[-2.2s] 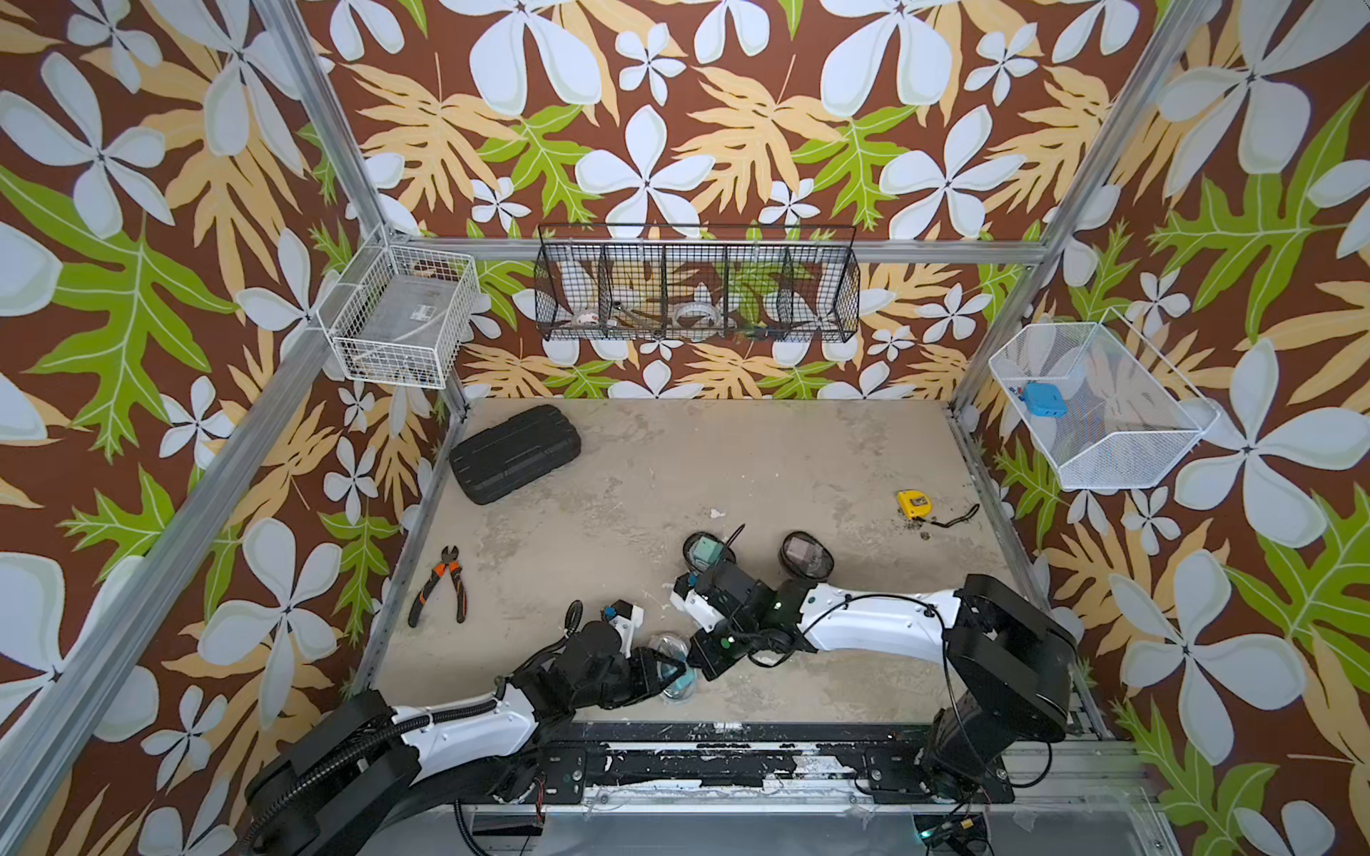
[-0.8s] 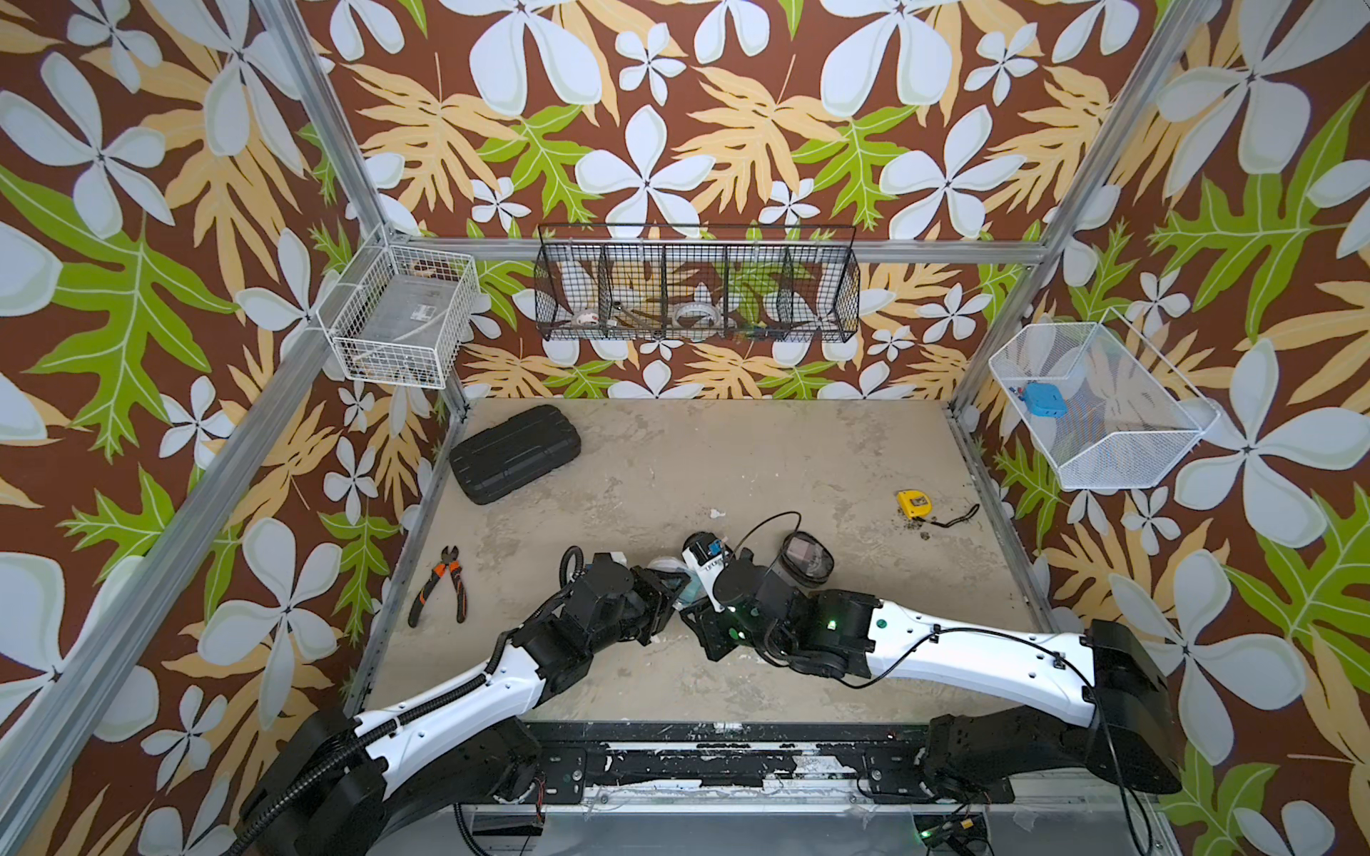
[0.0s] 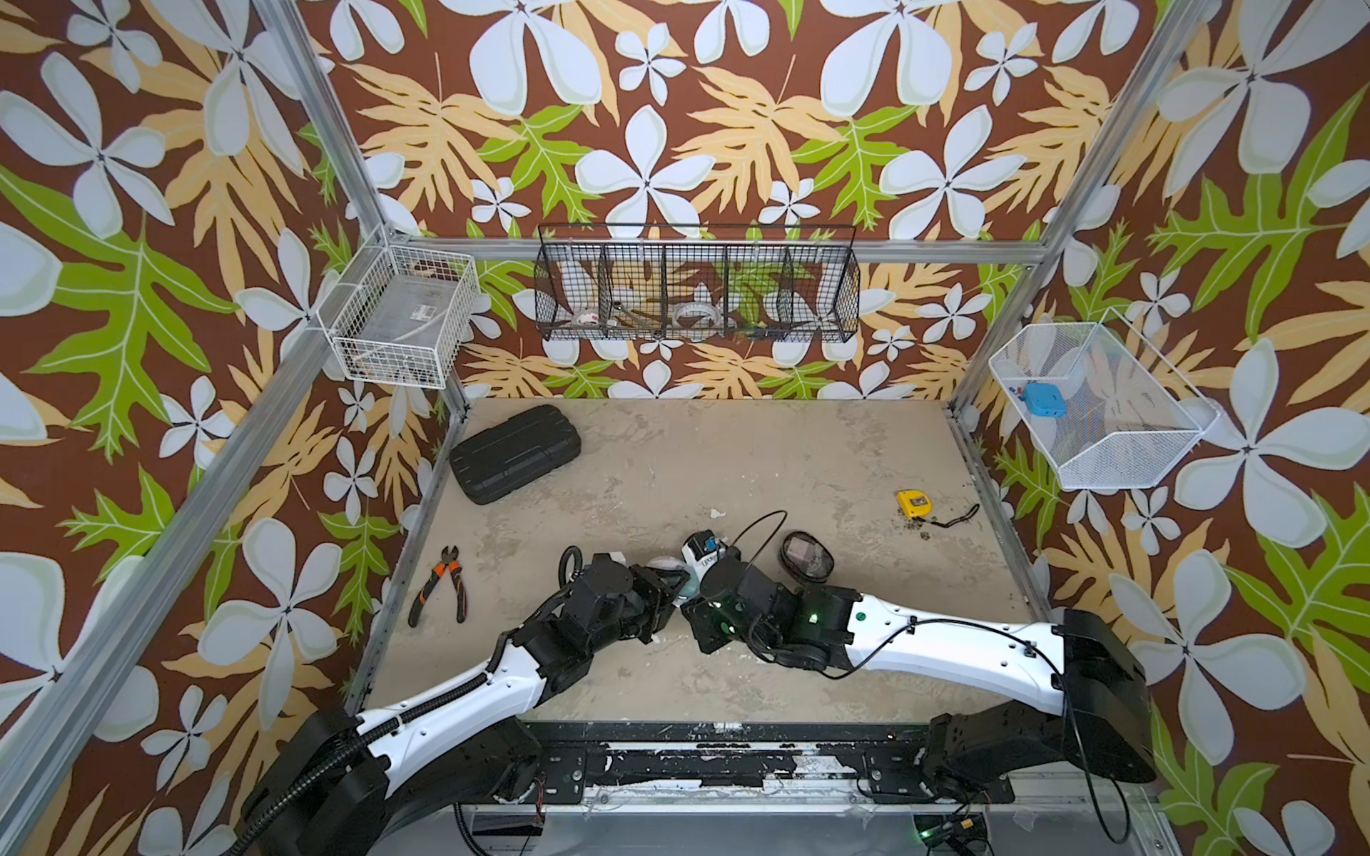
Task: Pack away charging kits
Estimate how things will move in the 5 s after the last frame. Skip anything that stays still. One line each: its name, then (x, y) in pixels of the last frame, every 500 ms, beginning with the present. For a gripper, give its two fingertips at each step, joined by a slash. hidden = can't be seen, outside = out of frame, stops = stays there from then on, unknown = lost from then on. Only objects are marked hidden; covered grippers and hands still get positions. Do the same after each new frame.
clear pouch with teal charger and white cable: (674, 582) (674, 582) (682, 584) (687, 588) (695, 601) (702, 615) (709, 629) (715, 641) (712, 628) (706, 606) (704, 600)
robot's left gripper: (684, 589)/(687, 576) (683, 587)/(687, 573) (688, 589)/(692, 576) (690, 597)/(696, 588) (692, 602)/(700, 599) (722, 634)/(726, 638) (723, 640)/(727, 644) (716, 638)/(724, 644) (716, 630)/(721, 637) (715, 623)/(719, 626) (714, 613)/(717, 613)
robot's right gripper: (682, 608)/(694, 602) (690, 604)/(691, 604) (716, 603)/(716, 603) (723, 599)/(724, 599) (729, 603)/(736, 596) (720, 617)/(735, 586) (722, 622)/(726, 613) (721, 618)/(721, 618) (723, 608)/(724, 608) (719, 579)/(719, 579) (720, 578)/(720, 578)

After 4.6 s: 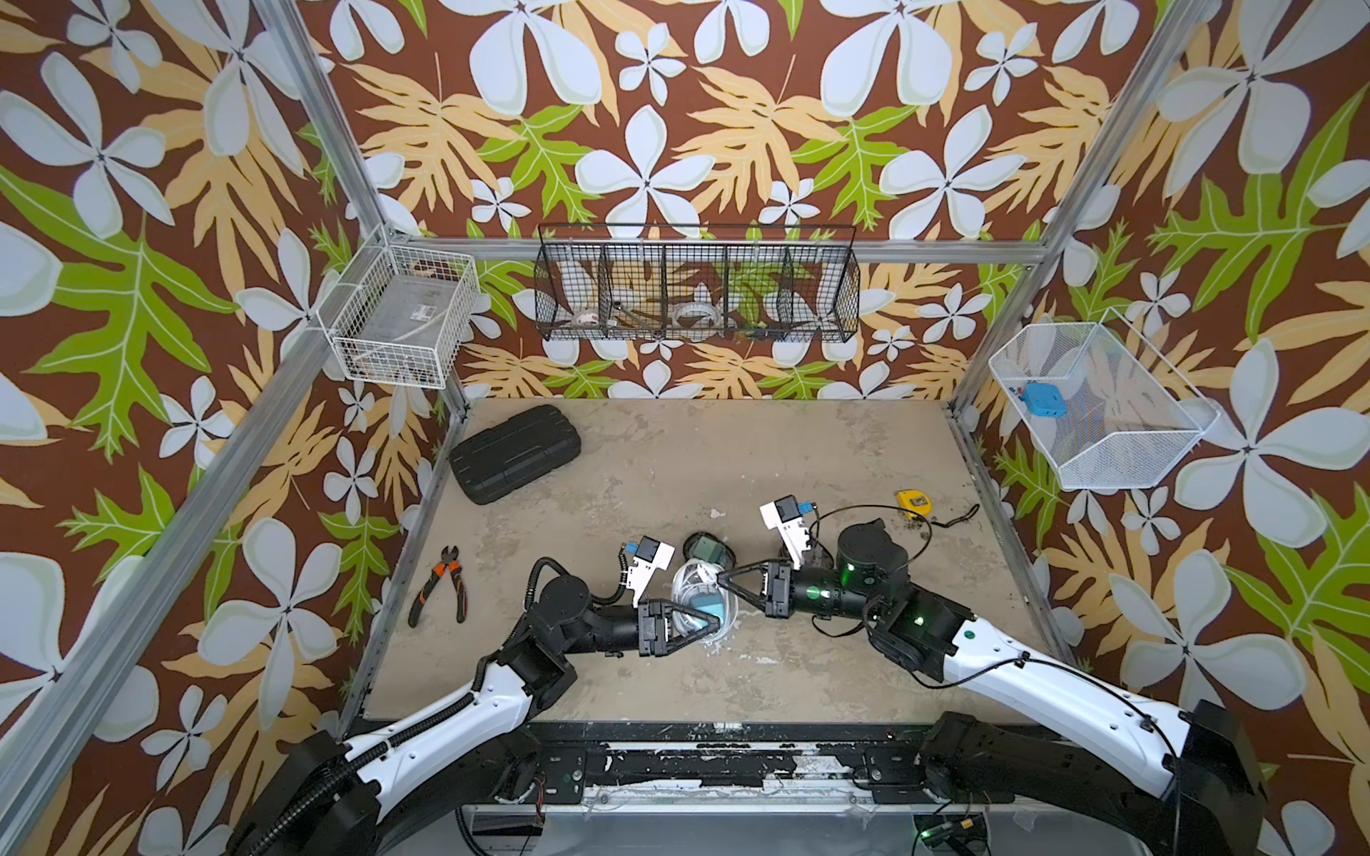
clear pouch with teal charger and white cable: (704, 601) (704, 599) (693, 569) (687, 548) (687, 550) (687, 552) (687, 558) (713, 589) (734, 617) (734, 629) (734, 640)
robot's left gripper: (714, 621)/(718, 623) (715, 612)/(717, 612) (709, 586)/(711, 578) (701, 562)/(703, 551) (702, 563)/(705, 552) (701, 562)/(703, 551) (698, 570)/(701, 559) (709, 609)/(714, 604) (741, 639)/(746, 645) (743, 644)/(749, 652) (735, 658)/(740, 667)
robot's right gripper: (718, 579)/(718, 579) (720, 577)/(720, 577) (726, 583)/(735, 575) (714, 605)/(724, 595) (705, 587)/(713, 579) (704, 581)/(705, 581) (725, 569)/(725, 568) (718, 554)/(718, 553) (760, 570)/(780, 547) (758, 620)/(763, 595) (746, 624)/(746, 623)

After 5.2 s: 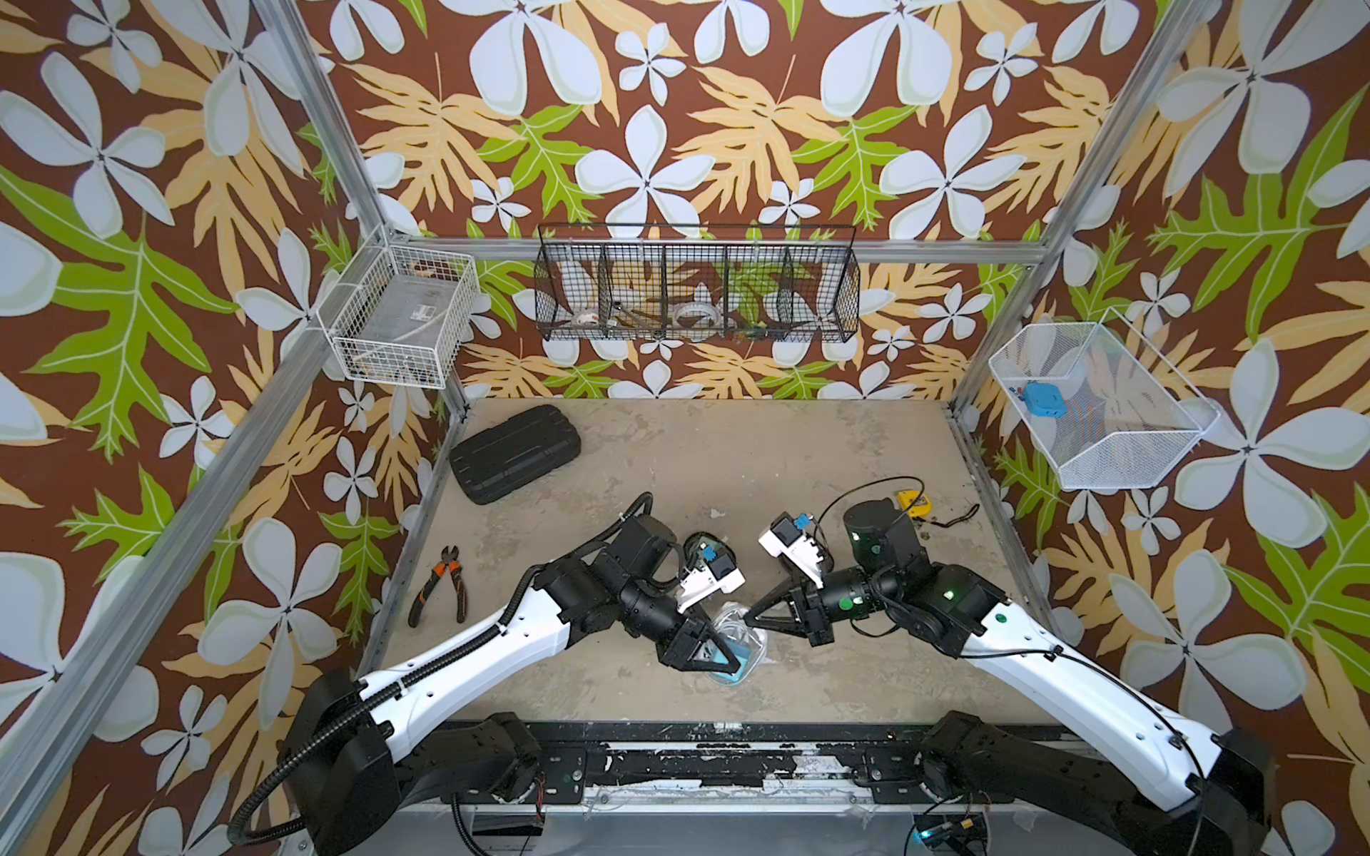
clear pouch with teal charger and white cable: (734, 644) (731, 622) (726, 580) (723, 562) (716, 557) (718, 558) (721, 563) (721, 562) (716, 567) (712, 576) (709, 584)
robot's left gripper: (733, 656)/(738, 666) (727, 644)/(736, 662) (725, 579)/(729, 582) (729, 555)/(737, 550) (716, 532)/(720, 527) (732, 559)/(735, 552) (731, 561)/(734, 552) (730, 562)/(733, 552) (728, 558)/(731, 548) (724, 566)/(727, 557) (725, 587)/(728, 584)
robot's right gripper: (745, 621)/(745, 620) (744, 608)/(745, 608) (753, 571)/(753, 571) (747, 551)/(747, 551) (776, 542)/(778, 544) (757, 565)/(770, 552) (744, 590)/(758, 575) (740, 590)/(751, 579) (742, 580)/(743, 579) (756, 558)/(757, 557) (743, 570)/(743, 569)

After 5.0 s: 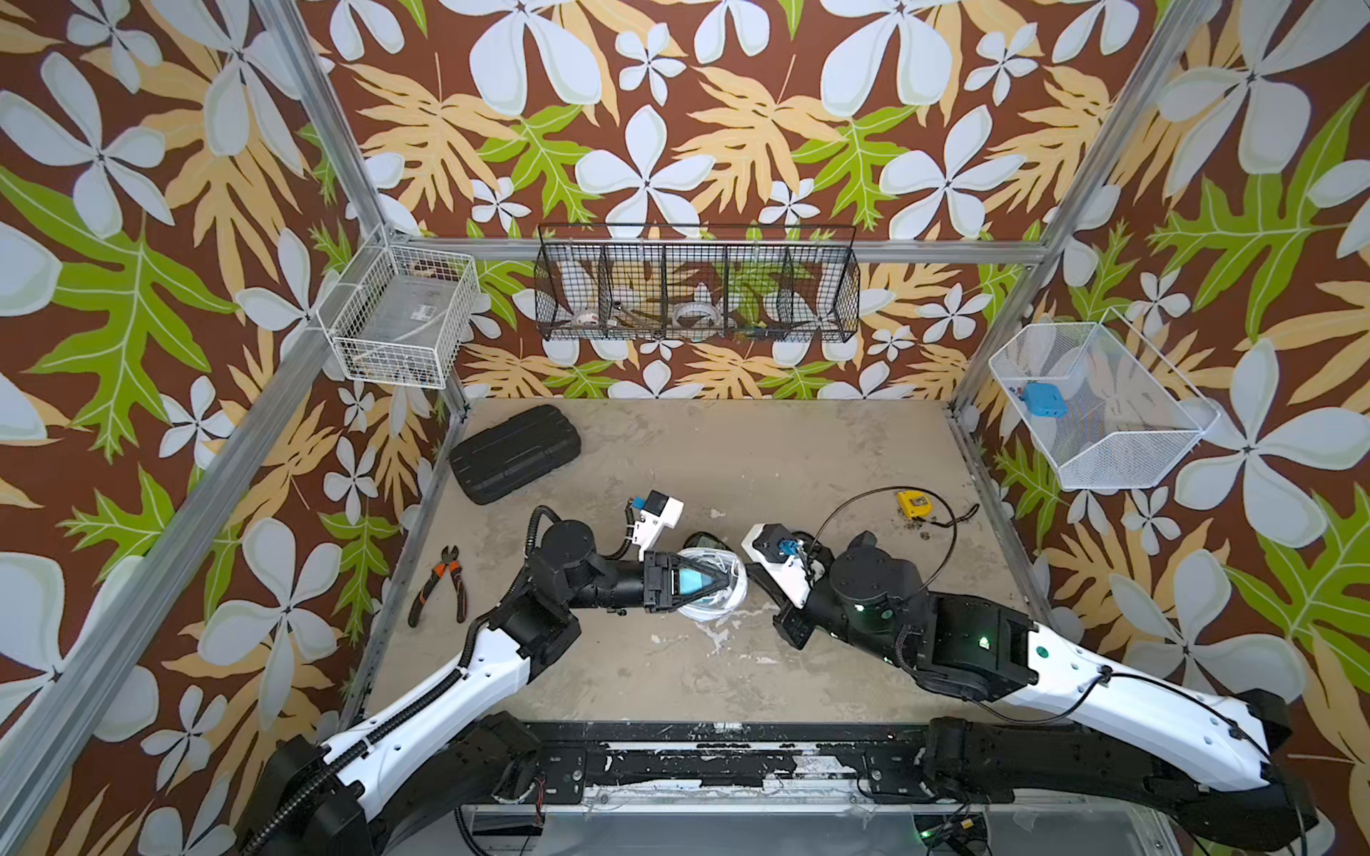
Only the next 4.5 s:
clear pouch with teal charger and white cable: (709, 584) (703, 605) (700, 636) (699, 632) (690, 625) (679, 625) stops
robot's left gripper: (725, 587)/(728, 584) (718, 619)/(721, 618) (716, 641)/(720, 640) (716, 640)/(718, 639) (691, 609)/(699, 604) (684, 632)/(695, 628) (617, 612)/(665, 602) (551, 539)/(603, 522) (527, 518)/(580, 512) (513, 540)/(566, 532)
robot's right gripper: (743, 570)/(743, 569) (740, 559)/(740, 559) (743, 575)/(746, 567) (756, 655)/(762, 630) (739, 628)/(761, 588) (729, 577)/(771, 535) (778, 503)/(831, 481) (842, 465)/(900, 455) (905, 487)/(963, 495) (880, 523)/(934, 528)

